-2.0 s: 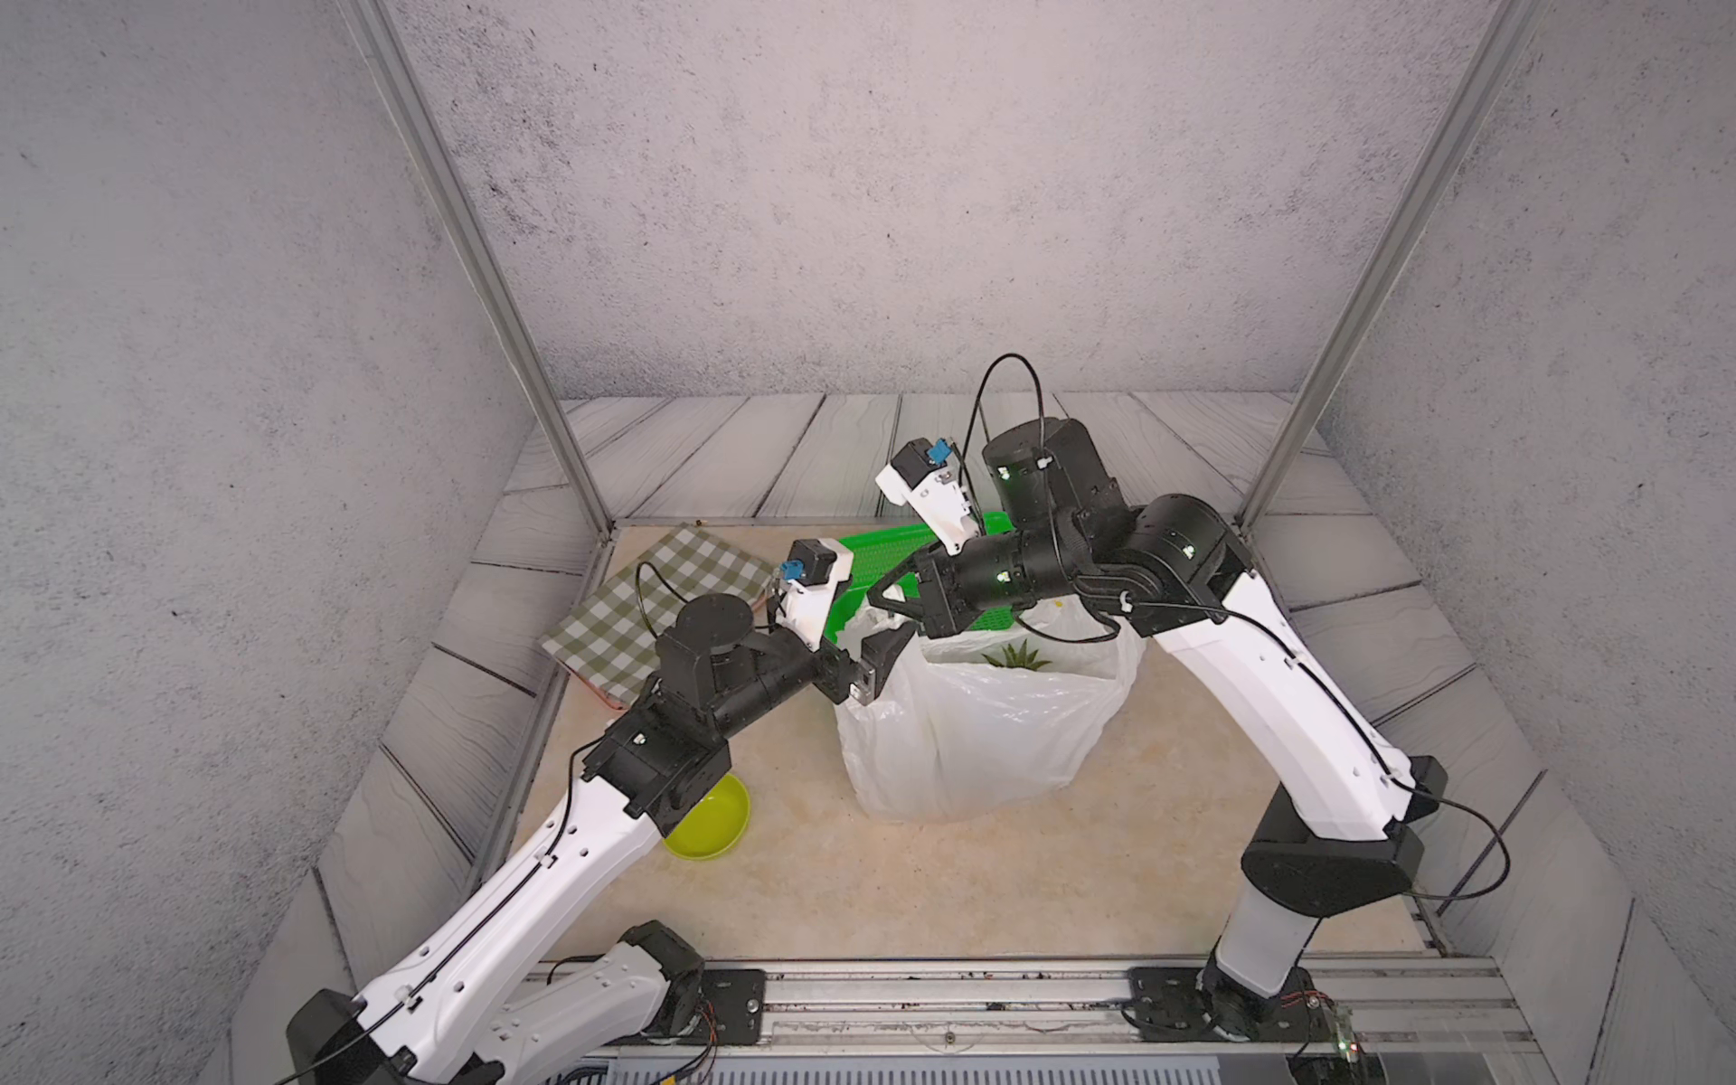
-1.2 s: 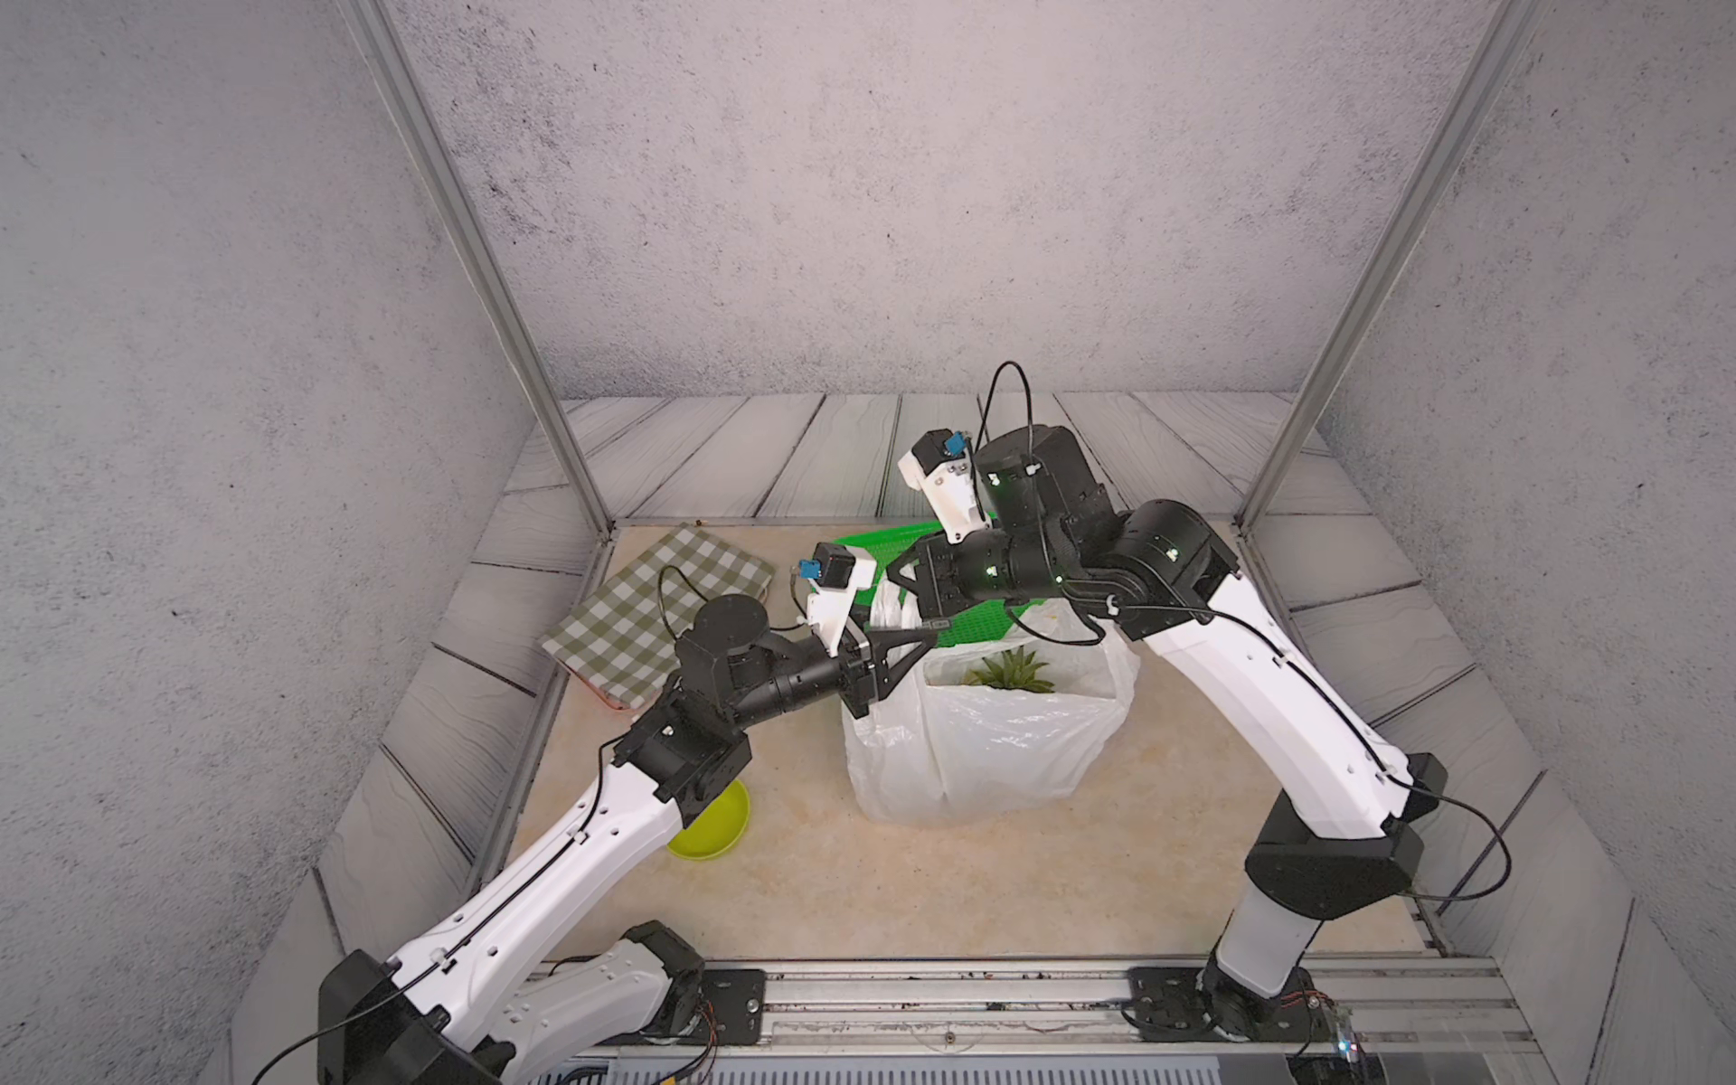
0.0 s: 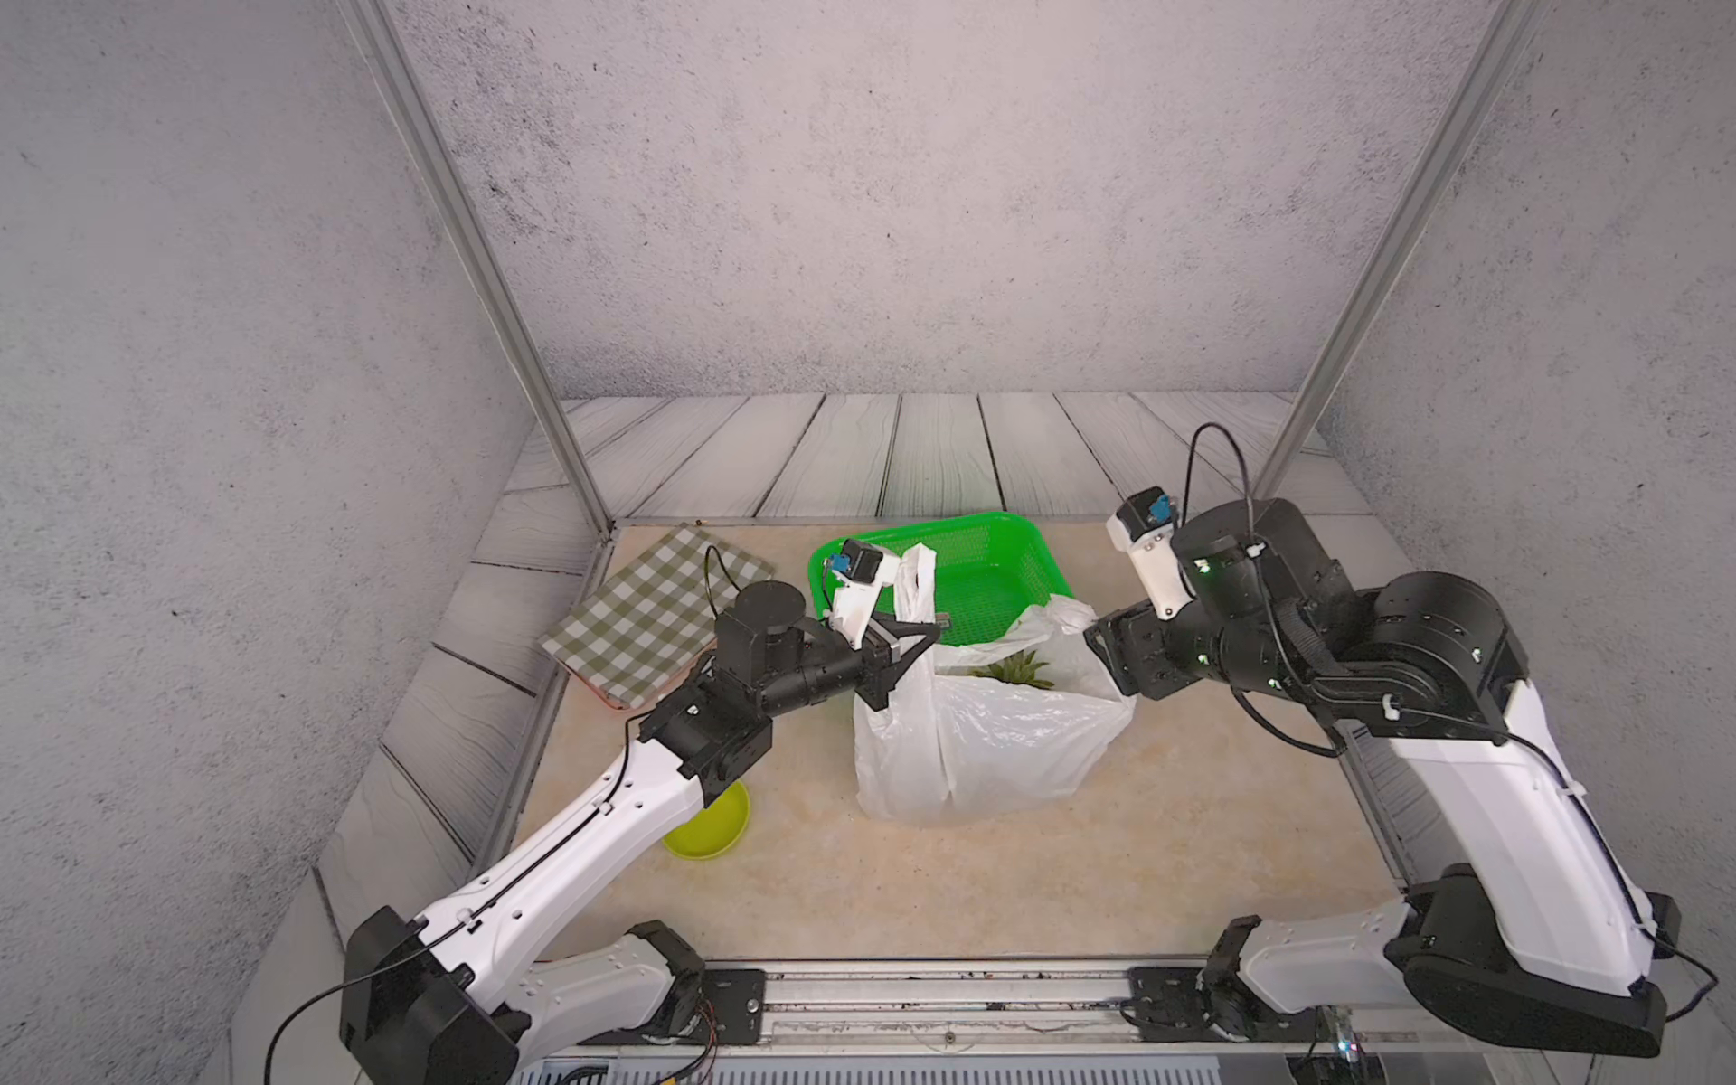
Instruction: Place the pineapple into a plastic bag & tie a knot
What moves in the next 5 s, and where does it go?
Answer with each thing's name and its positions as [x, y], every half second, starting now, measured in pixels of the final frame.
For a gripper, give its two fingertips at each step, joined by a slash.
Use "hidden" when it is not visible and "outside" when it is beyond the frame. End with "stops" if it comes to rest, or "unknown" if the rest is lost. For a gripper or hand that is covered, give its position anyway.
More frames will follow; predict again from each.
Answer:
pineapple with green leaves: [998, 708] [998, 709] [998, 714] [994, 717] [985, 725] [984, 730] stops
robot's left gripper: [937, 629]/[937, 630] [937, 628]/[937, 628] [934, 632]/[936, 633] [910, 614]/[910, 615] [941, 615]/[942, 615] [985, 633]/[986, 634] [990, 649]/[991, 650] [982, 663]/[987, 671] [971, 664]/[982, 683] [982, 658]/[994, 677] [992, 663]/[1001, 676]
robot's right gripper: [1088, 635]/[1149, 608] [1076, 646]/[1127, 618] [1088, 591]/[1091, 589] [1047, 571]/[1048, 570] [964, 617]/[964, 616] [950, 613]/[950, 612] [956, 620]/[956, 620] [960, 615]/[960, 615] [960, 613]/[961, 612] [938, 621]/[939, 621] [933, 618]/[934, 618]

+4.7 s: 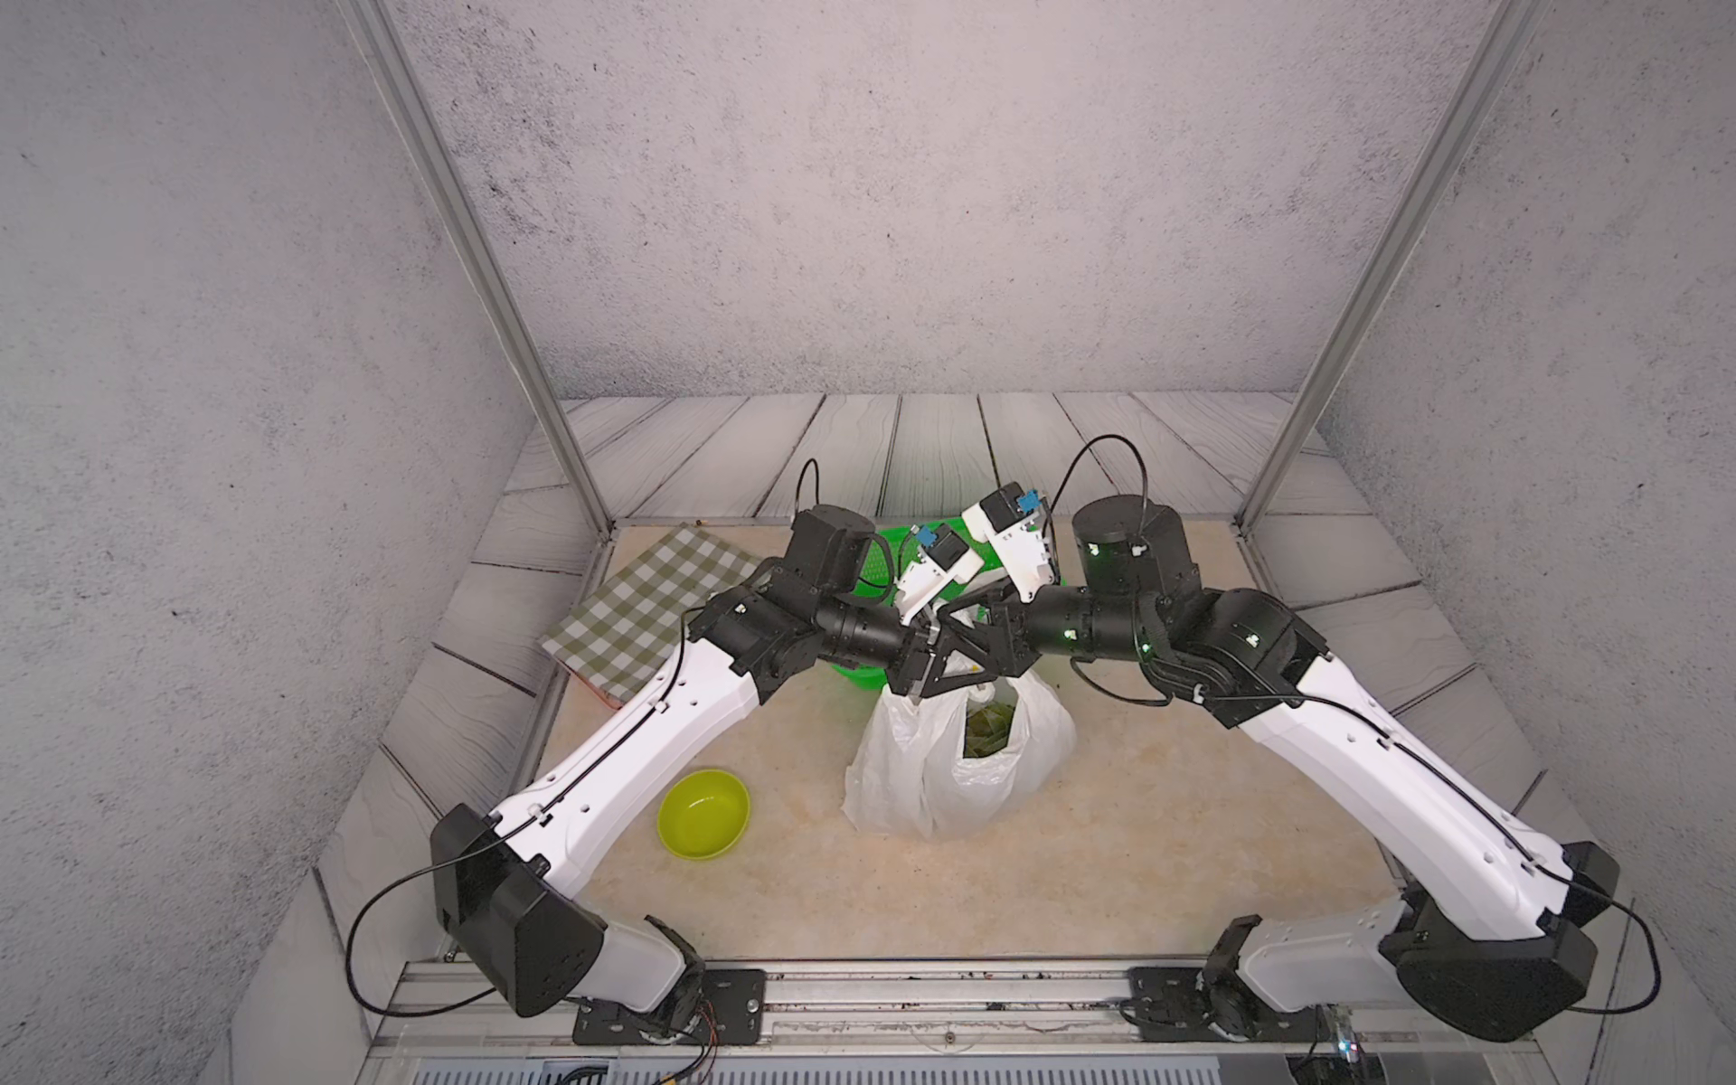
robot's left gripper: [989, 657]/[1000, 674] [996, 664]/[1001, 671] [1002, 661]/[1002, 661] [1003, 663]/[1004, 664] [1003, 665]/[1003, 665] [1003, 665]/[1003, 666] [996, 676]/[997, 677] [985, 692]/[988, 696] [987, 679]/[988, 679] [993, 685]/[994, 685] [981, 691]/[981, 692]
robot's right gripper: [936, 617]/[936, 616] [933, 616]/[934, 615] [940, 616]/[953, 610] [1013, 578]/[1050, 568] [987, 592]/[1016, 589] [998, 592]/[999, 592] [1006, 605]/[1006, 605] [1008, 600]/[1008, 600] [1027, 619]/[1027, 619] [1036, 700]/[1036, 699] [984, 739]/[984, 738]

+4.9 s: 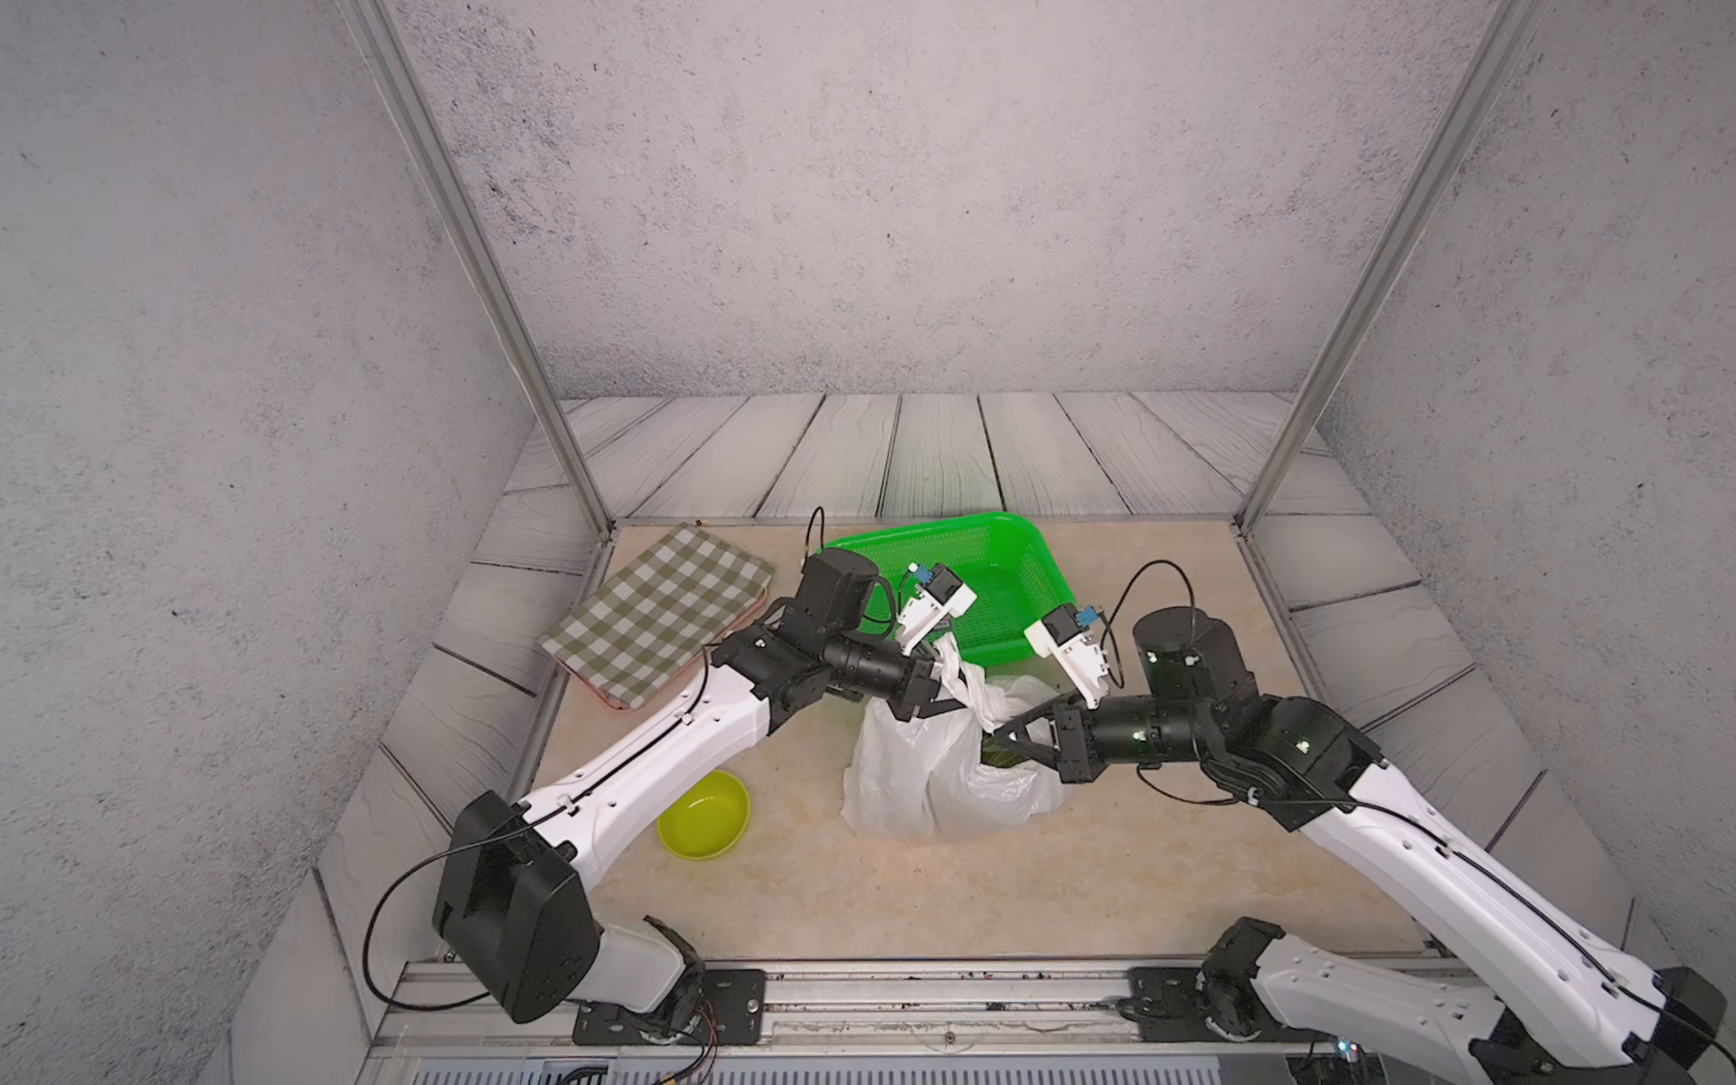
pineapple with green leaves: [985, 746] hidden hidden hidden hidden hidden hidden [981, 741] [962, 743] [954, 743] [949, 738]
robot's left gripper: [986, 692]/[987, 693] [962, 691]/[963, 692] [936, 701]/[946, 706] [930, 711]/[948, 723] [944, 696]/[956, 702] [951, 692]/[952, 693] [974, 676]/[975, 676] [972, 675]/[972, 676] [965, 679]/[965, 680] stops
robot's right gripper: [996, 739]/[996, 739] [956, 726]/[956, 726] [953, 715]/[953, 715] [953, 715]/[953, 715] [950, 721]/[950, 720] [962, 726]/[977, 716] [971, 678]/[997, 640] [947, 704]/[956, 680] [959, 713]/[963, 701] [962, 713]/[965, 706] [953, 691]/[954, 691]

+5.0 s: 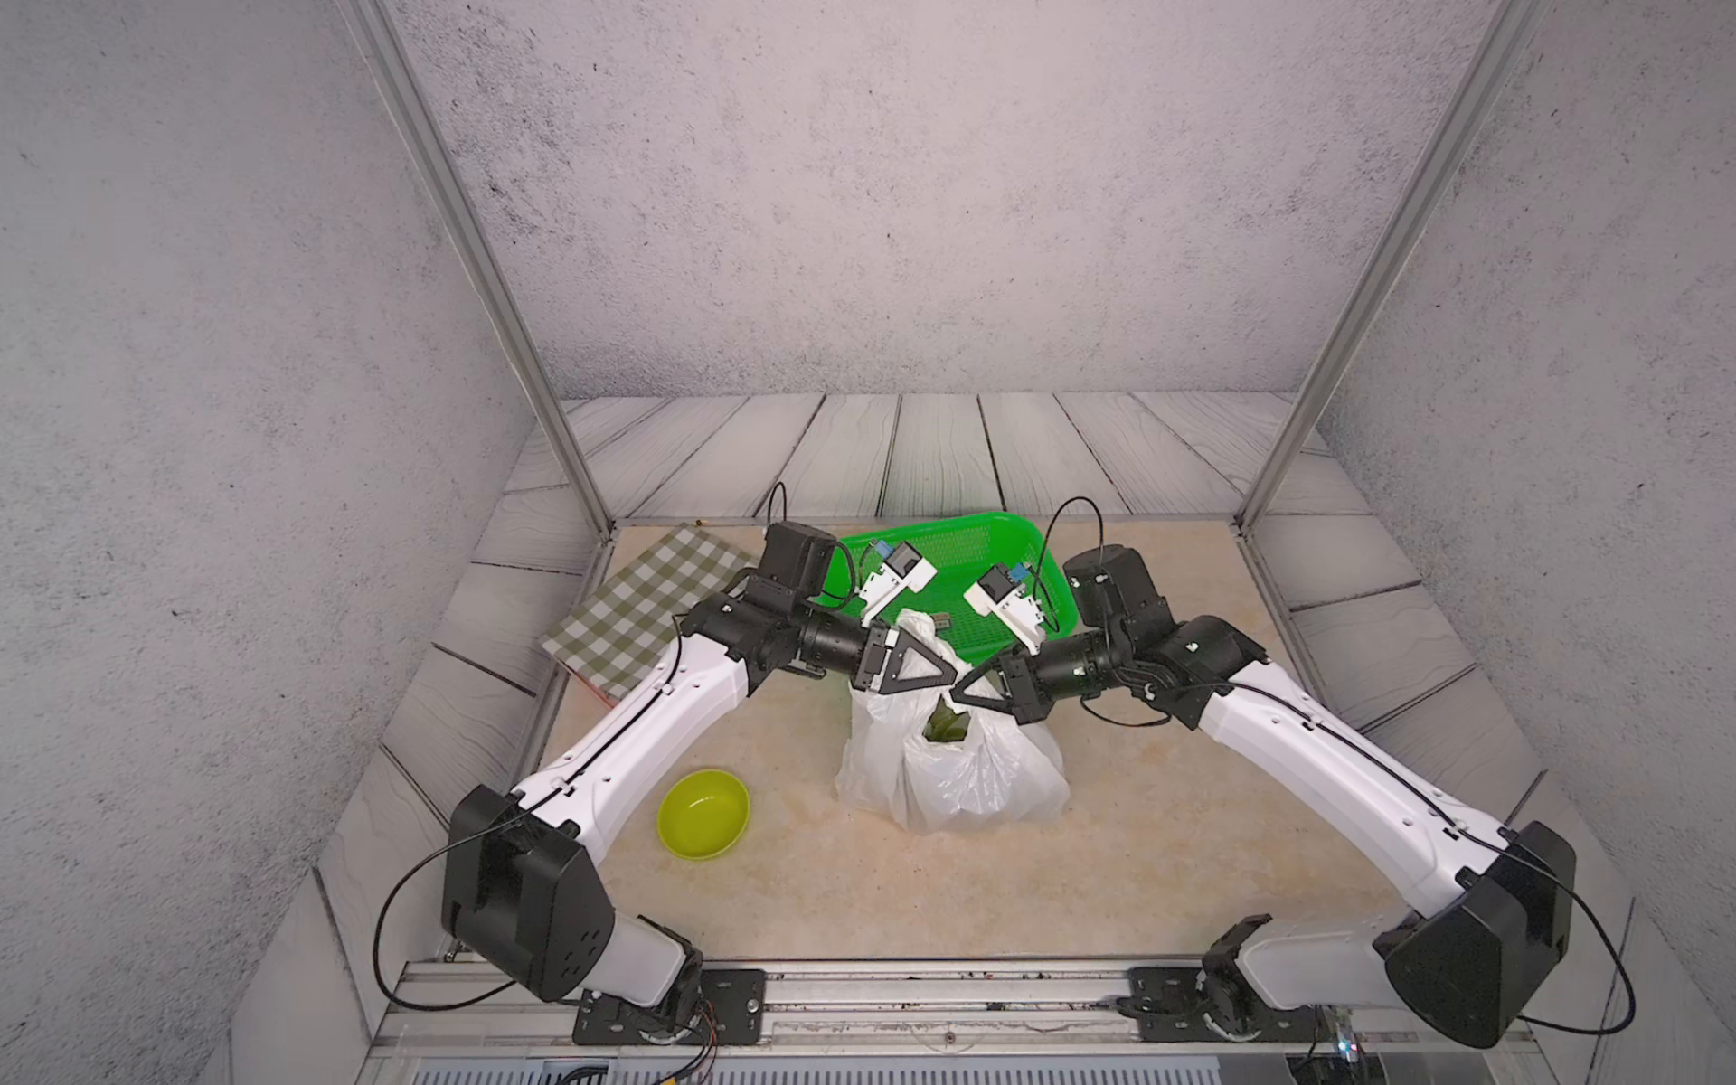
white plastic bag: [949, 735] [949, 738] [946, 738] [937, 738] [923, 738] [912, 739] [901, 741] [885, 743] stops
pineapple with green leaves: [949, 738] [947, 735] [947, 735] hidden hidden hidden hidden hidden [895, 738] stops
robot's left gripper: [954, 675]/[957, 678] [941, 681]/[949, 688] [940, 688]/[947, 694] [952, 686]/[964, 695] [928, 691]/[946, 706] [924, 699]/[942, 712] [913, 695]/[935, 708] [884, 688]/[912, 708] [872, 685]/[878, 689] [898, 697]/[901, 698] [858, 675]/[872, 679]
robot's right gripper: [954, 693]/[954, 693] [951, 667]/[952, 667] [942, 652]/[942, 652] [929, 642]/[929, 642] [921, 637]/[921, 637] [901, 640]/[901, 640] [892, 643]/[892, 643] stops

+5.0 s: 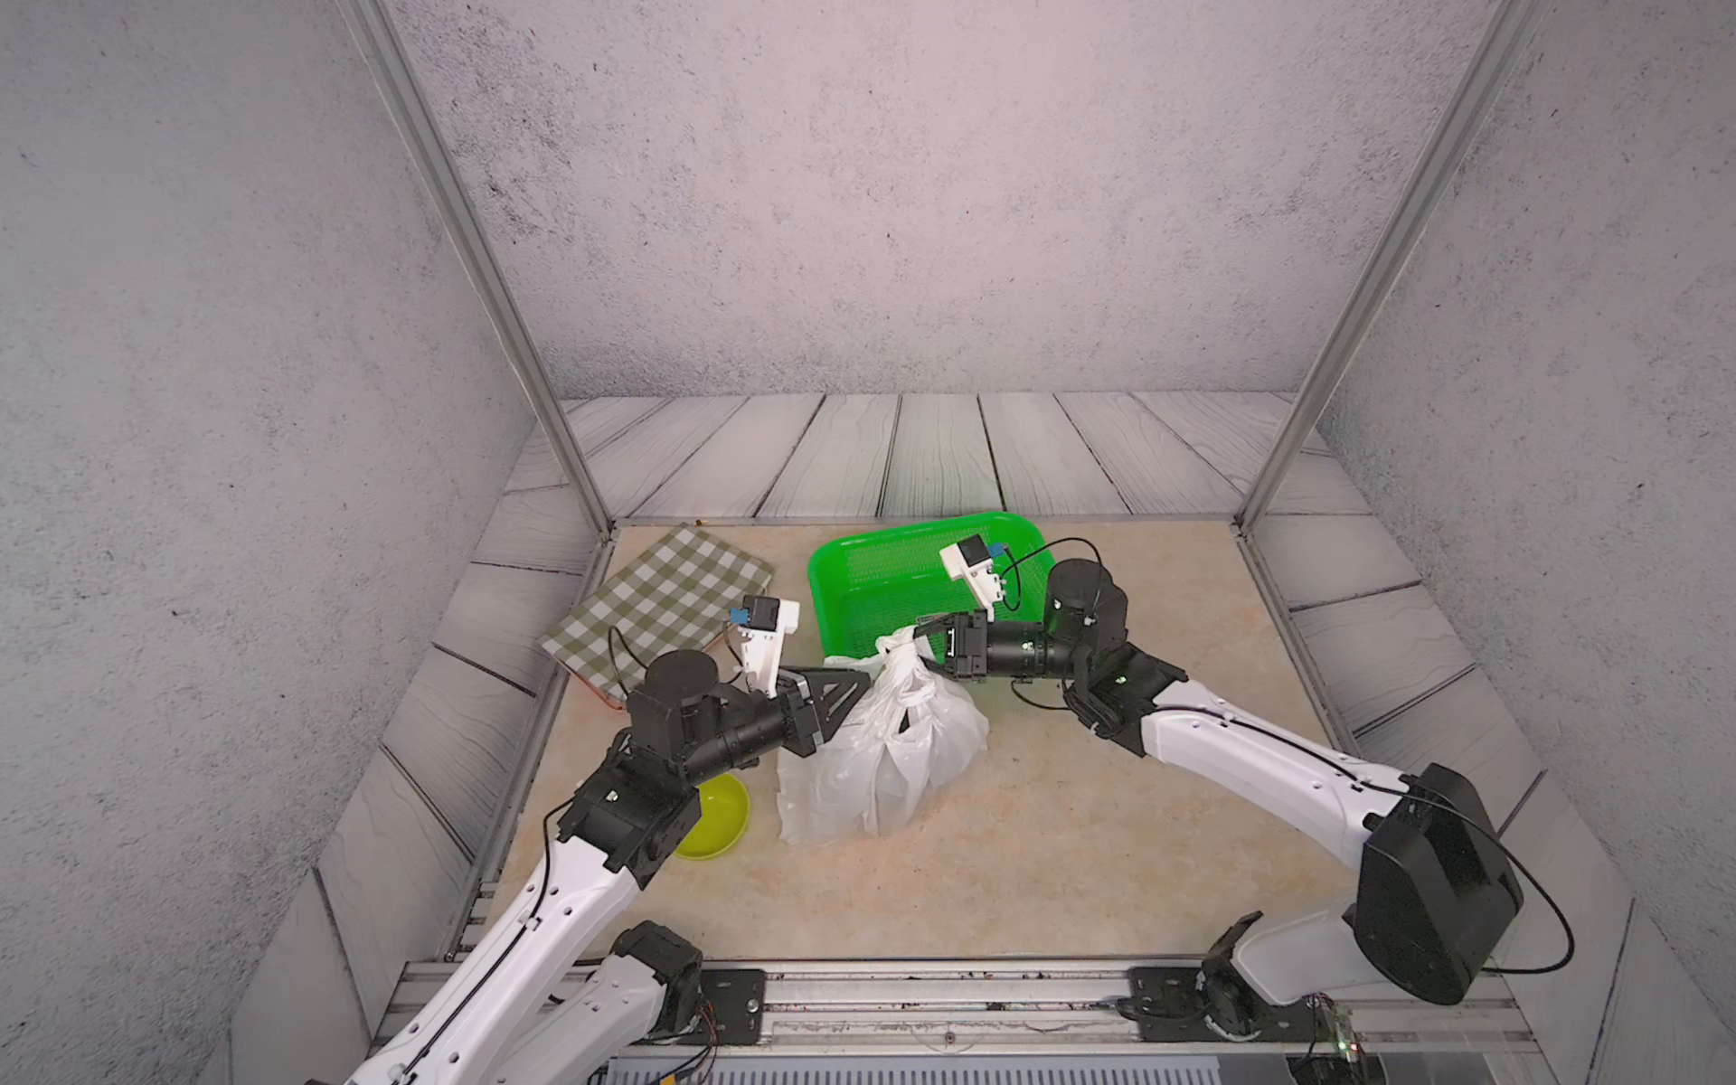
robot's left gripper: [855, 675]/[868, 678] [864, 650]/[881, 654] [883, 639]/[890, 641] [876, 648]/[886, 651] [889, 647]/[893, 647] [885, 649]/[885, 649] [865, 642]/[866, 643] [856, 630]/[857, 630] stops
robot's right gripper: [887, 647]/[887, 647] [887, 648]/[887, 648] [886, 649]/[886, 649] [886, 650]/[886, 650] [887, 651]/[887, 651] [891, 655]/[894, 657] [942, 663]/[957, 655] [927, 659]/[946, 670] [879, 663]/[902, 679] [865, 691]/[873, 696] [903, 737]/[904, 737]

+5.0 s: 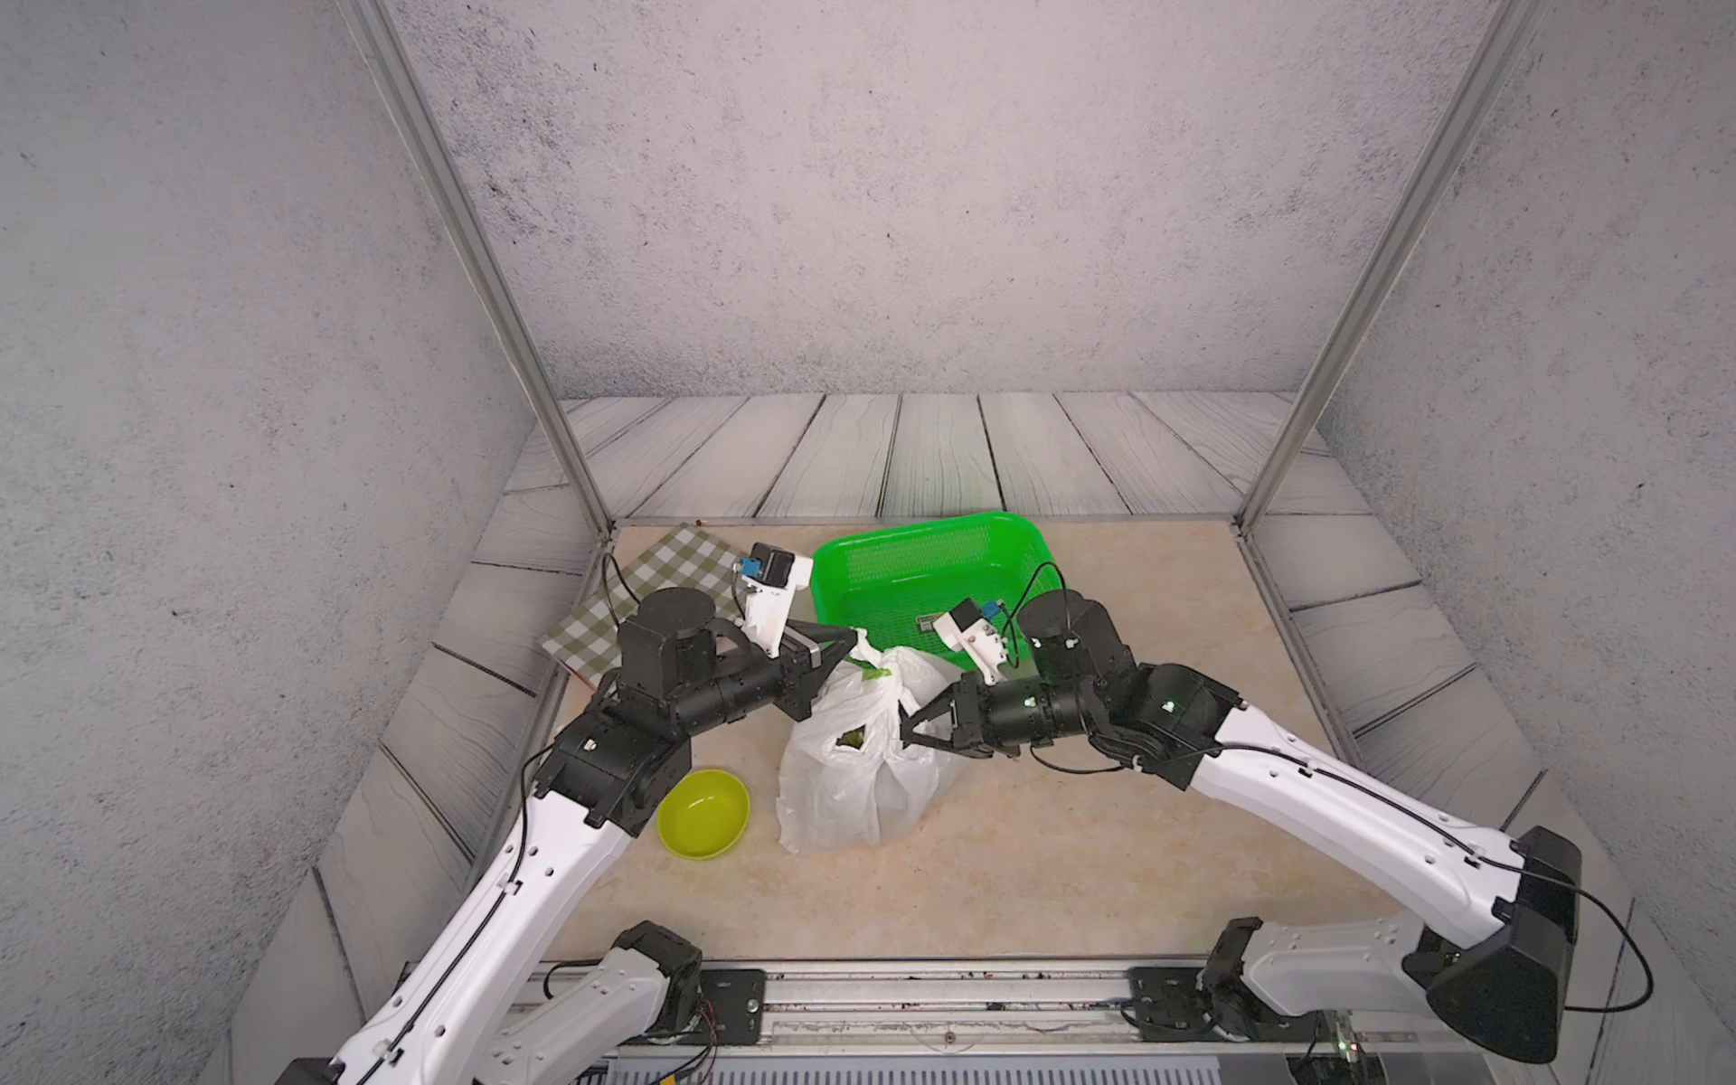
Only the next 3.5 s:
robot's left gripper: [852, 634]/[854, 634] [831, 628]/[832, 628] [813, 633]/[815, 634] [791, 614]/[833, 624] [730, 578]/[810, 591] [677, 579]/[757, 576] [624, 694]/[694, 676] [655, 672]/[722, 664]
robot's right gripper: [901, 735]/[901, 735] [932, 777]/[933, 777] [960, 795]/[961, 795] [944, 783]/[975, 781] [1012, 690]/[1078, 686] [1094, 584]/[1174, 585] [1147, 665]/[1219, 669] [1147, 663]/[1216, 672]

